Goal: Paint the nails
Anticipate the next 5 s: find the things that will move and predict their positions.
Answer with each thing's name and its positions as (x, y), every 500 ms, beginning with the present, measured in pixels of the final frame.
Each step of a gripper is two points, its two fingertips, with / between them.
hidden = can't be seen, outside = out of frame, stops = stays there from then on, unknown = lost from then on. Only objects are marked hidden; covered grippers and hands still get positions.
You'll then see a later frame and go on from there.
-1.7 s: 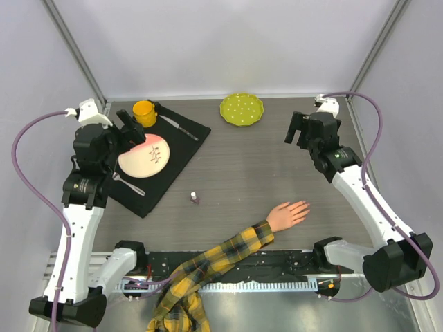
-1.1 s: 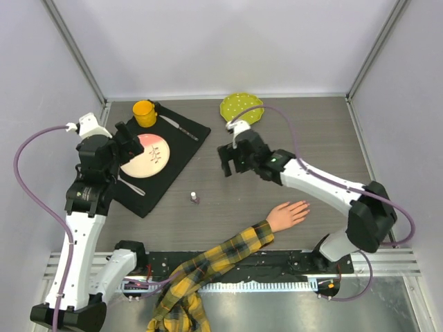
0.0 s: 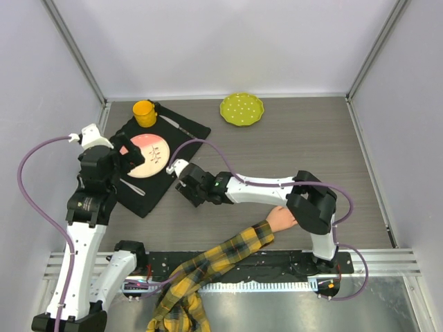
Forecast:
purple nail polish bottle with white cap: hidden hidden hidden (195, 198) (195, 198) (195, 198) (195, 198) (195, 198) hidden hidden (227, 174)
robot's left gripper: (113, 160)/(137, 147) (116, 161)/(141, 149) (118, 161)/(143, 149) (129, 157)/(153, 147) (147, 151)/(170, 144) (135, 154)/(159, 147) (130, 155)/(155, 149) (130, 157)/(156, 151) (132, 157)/(157, 151) (133, 159)/(158, 153) (143, 159)/(167, 156)
robot's right gripper: (191, 198)/(197, 191) (191, 198)/(196, 192) (185, 197)/(198, 183) (222, 145)/(244, 136) (256, 143)/(280, 139) (191, 185)/(209, 171) (174, 198)/(187, 185) (179, 198)/(190, 186) (191, 199)/(196, 193) (192, 198)/(196, 193) (205, 191)/(207, 189)

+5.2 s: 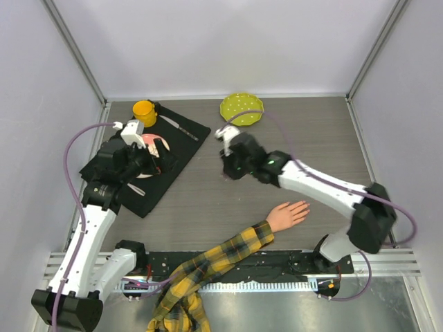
purple nail polish bottle with white cap: (227, 174) (240, 177) (244, 182) (238, 184) (233, 184) (228, 184) (221, 170) (212, 160) (208, 158) (209, 159) (210, 163)
robot's left gripper: (157, 156)/(178, 156) (208, 166)/(221, 177) (215, 167)/(224, 180) (221, 174)/(226, 187) (227, 183)/(228, 193) (228, 186)/(228, 194) (223, 176)/(225, 181) (211, 160)/(215, 163) (209, 160)/(213, 164) (209, 161)/(213, 164) (211, 163)/(214, 167)
robot's right gripper: (226, 171)/(228, 170) (246, 170)/(248, 168) (245, 178)/(247, 176) (238, 181)/(240, 179) (233, 181)/(234, 179) (228, 180)/(229, 178) (225, 172)/(236, 164) (216, 148)/(228, 146) (208, 148)/(216, 147) (207, 150)/(211, 149) (208, 154)/(212, 153)

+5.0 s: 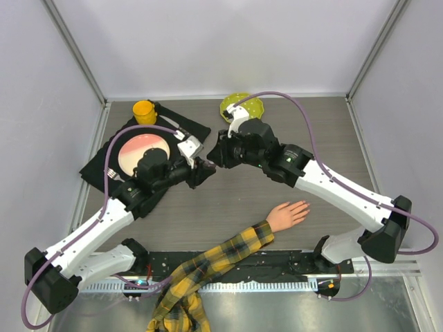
purple nail polish bottle with white cap: (210, 163) (216, 191) (214, 172) (208, 164) (204, 160) (210, 170) (215, 178) (212, 171) (208, 166) (208, 166) (214, 184)
robot's left gripper: (212, 166)/(216, 170) (220, 195)/(221, 200) (215, 175)/(218, 180) (206, 162)/(210, 166) (206, 162)/(210, 166) (219, 184)/(221, 188) (221, 188)/(222, 193) (209, 166)/(212, 170) (207, 163)/(211, 168) (209, 166)/(212, 171) (220, 197)/(220, 203)
robot's right gripper: (210, 156)/(213, 155) (214, 187)/(215, 184) (212, 171)/(224, 162) (204, 153)/(215, 150) (204, 154)/(207, 153) (213, 175)/(214, 173) (214, 183)/(216, 175) (213, 157)/(225, 151) (205, 157)/(216, 152) (208, 158)/(209, 158) (217, 189)/(217, 186)

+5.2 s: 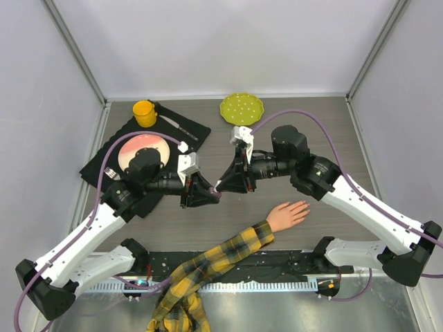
purple nail polish bottle with white cap: (216, 190) (207, 161) (204, 159) (205, 165) (211, 176) (214, 175) (207, 162) (205, 162) (208, 167) (211, 171) (205, 165)
robot's left gripper: (219, 194)/(220, 200) (208, 164)/(212, 169) (205, 162)/(209, 166) (205, 163)/(209, 167) (219, 192)/(220, 197) (219, 180)/(220, 185) (209, 165)/(212, 169) (206, 162)/(210, 167) (219, 193)/(219, 199) (218, 179)/(219, 185) (207, 167)/(210, 172)
robot's right gripper: (217, 188)/(217, 184) (219, 167)/(232, 157) (203, 158)/(217, 151) (202, 159)/(206, 157) (213, 186)/(214, 183) (215, 178)/(225, 164) (206, 159)/(216, 153) (204, 154)/(207, 153) (212, 186)/(212, 182) (211, 181)/(217, 164) (208, 161)/(217, 152)

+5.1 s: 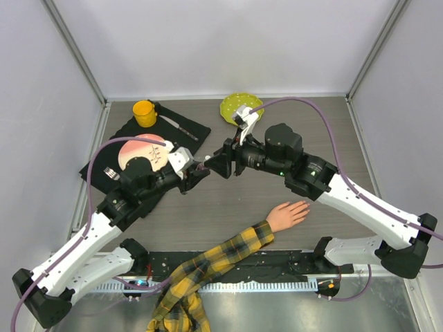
purple nail polish bottle with white cap: (204, 164) (205, 168) (211, 180) (213, 186) (208, 169) (206, 169) (208, 179) (211, 188) (206, 174) stops
robot's left gripper: (207, 166)/(210, 171) (206, 166)/(210, 171) (222, 192)/(222, 198) (219, 192)/(219, 198) (211, 171)/(214, 177) (209, 169)/(212, 174) (218, 194)/(218, 200) (217, 188)/(218, 194) (209, 174)/(211, 180) stops
robot's right gripper: (206, 162)/(214, 153) (203, 161)/(207, 157) (213, 185)/(213, 182) (212, 192)/(212, 183) (211, 168)/(218, 159) (204, 166)/(208, 162) (210, 189)/(210, 185) (210, 197)/(212, 178) (211, 172)/(221, 161) (205, 166)/(212, 159) (203, 168)/(207, 164)

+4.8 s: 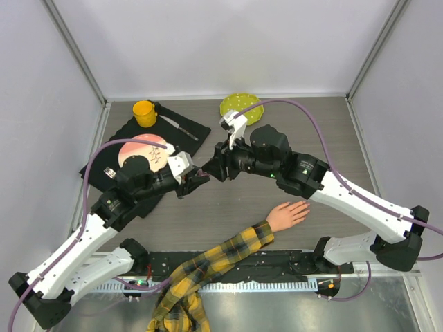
purple nail polish bottle with white cap: (204, 171) (207, 179) (212, 197) (209, 179) (205, 174) stops
robot's left gripper: (207, 172)/(210, 177) (209, 176)/(211, 182) (217, 203)/(216, 210) (213, 182)/(214, 188) (208, 175)/(210, 181) stops
robot's right gripper: (203, 167)/(210, 160) (205, 170)/(206, 168) (214, 197)/(214, 194) (214, 189)/(218, 172) (206, 171)/(219, 157) (205, 171)/(212, 164) (203, 171)/(207, 166) (205, 168)/(207, 166) (206, 167)/(208, 165) stops

